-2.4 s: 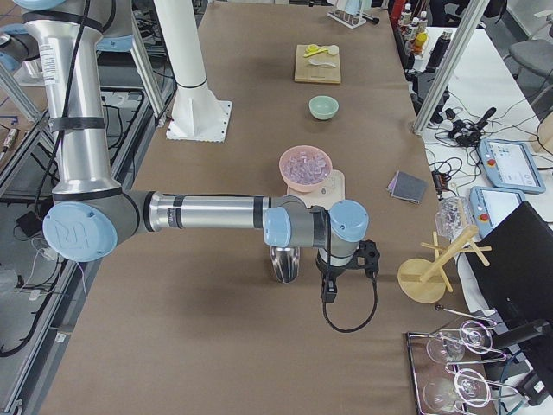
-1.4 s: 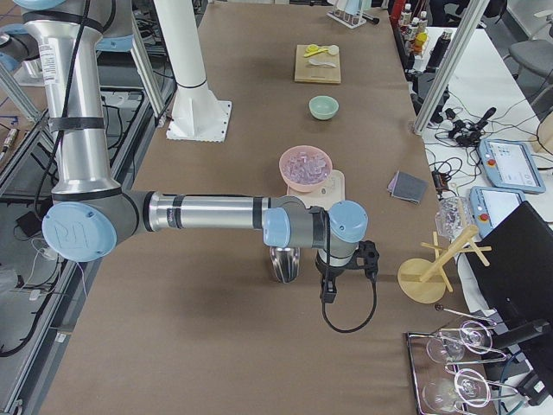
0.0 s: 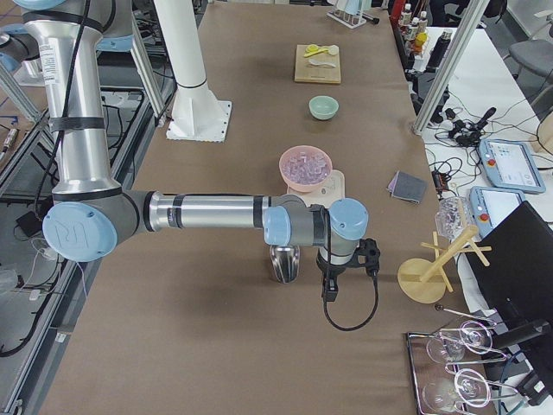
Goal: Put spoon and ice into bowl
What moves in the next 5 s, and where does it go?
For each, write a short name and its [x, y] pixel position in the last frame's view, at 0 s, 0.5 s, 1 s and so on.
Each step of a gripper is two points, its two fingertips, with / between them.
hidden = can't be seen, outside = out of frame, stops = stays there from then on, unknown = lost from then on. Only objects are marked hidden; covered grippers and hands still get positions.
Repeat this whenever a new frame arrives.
robot's left gripper: outside/[310, 5] outside/[310, 5] outside/[311, 5] outside/[312, 5] outside/[312, 5] outside/[316, 4] outside/[328, 0] outside outside/[341, 2] [343, 12]/[343, 19] [342, 29]/[343, 36]
robot's right gripper: [324, 265]/[326, 295] [325, 265]/[326, 295] [324, 264]/[326, 294] [323, 263]/[325, 293] [325, 262]/[327, 291] [326, 256]/[329, 286] [340, 233]/[348, 259] [345, 196]/[356, 220] [342, 181]/[352, 204] [340, 172]/[349, 194] [336, 146]/[343, 165]

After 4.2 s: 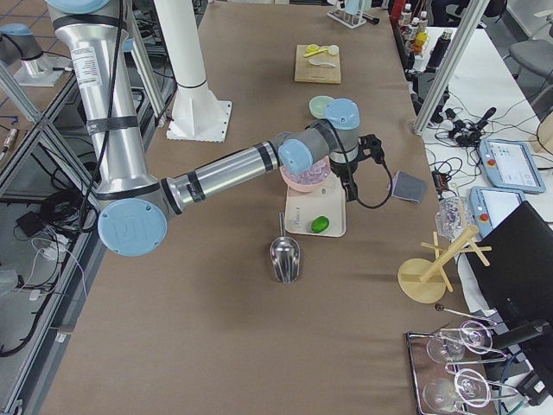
clear ice cube: [322, 166] [322, 166] [322, 166] [322, 166] [322, 166] [322, 166] [322, 166] [322, 166] [323, 165] [323, 160] [325, 148]
robot's left gripper: [343, 0]/[341, 8] [343, 21]/[344, 28] [340, 32]/[342, 38] [340, 35]/[342, 41] [340, 37]/[342, 44] [340, 39]/[342, 45] [340, 40]/[342, 47] [340, 40]/[342, 47] [341, 40]/[342, 47] [342, 41]/[344, 47] [340, 46]/[341, 53]
robot's right gripper: [340, 177]/[350, 199] [339, 162]/[347, 183] [332, 141]/[338, 159] [320, 142]/[325, 159] [314, 151]/[318, 166] [314, 157]/[318, 169] [317, 159]/[320, 168] [320, 160]/[322, 168] [321, 161]/[323, 166] [322, 159]/[323, 163] [323, 141]/[324, 145]

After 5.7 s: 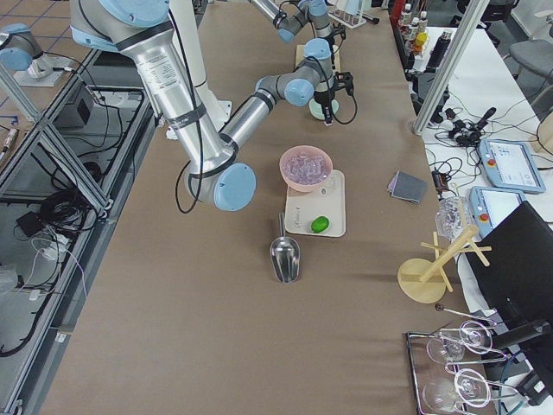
white spoon: hidden hidden hidden hidden hidden hidden hidden [345, 48] [346, 56] [348, 66] [350, 77]
clear ice cube: [328, 124] [330, 120] [329, 114] [327, 109] [326, 108] [325, 106] [324, 106] [323, 110] stops
robot's left gripper: [332, 59]/[333, 69] [327, 56]/[326, 65] [325, 55]/[324, 64] [324, 58]/[324, 66] [324, 61]/[323, 67] [324, 63]/[323, 67] [323, 64]/[323, 64] [340, 51]/[340, 51] [350, 52]/[350, 53] [355, 64]/[355, 64] [353, 79]/[353, 79]
robot's right gripper: [328, 119]/[329, 123] [329, 115]/[330, 119] [328, 110]/[329, 114] [327, 106]/[328, 110] [326, 104]/[327, 108] [324, 101]/[325, 105] [323, 99]/[324, 103] [326, 95]/[327, 99] [327, 99]/[328, 102] [322, 98]/[323, 103] [332, 82]/[334, 98]

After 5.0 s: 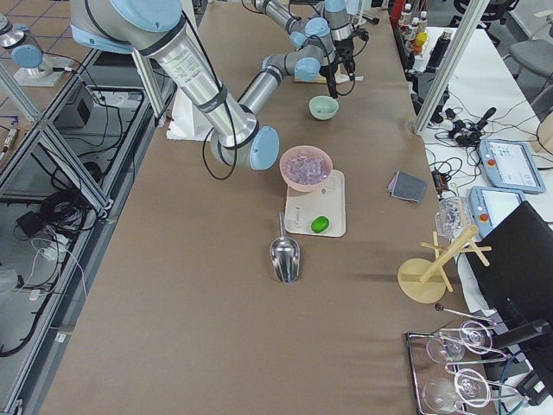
white spoon: [350, 78] [334, 96] [331, 102] [328, 106] hidden hidden [328, 106] stops
robot's left gripper: [352, 80]/[352, 80] [338, 98]/[339, 98] [333, 99]/[334, 100] [339, 66]/[342, 72] [351, 15]/[350, 25] outside outside outside/[321, 4] outside stops
robot's right gripper: [332, 82]/[335, 98] [345, 89]/[349, 107] [349, 94]/[354, 113] [354, 112]/[362, 131] [361, 163]/[375, 182] [344, 234]/[357, 262] [326, 266]/[336, 297] [315, 275]/[323, 306] [318, 265]/[323, 295] [318, 259]/[324, 288] [319, 258]/[324, 287]

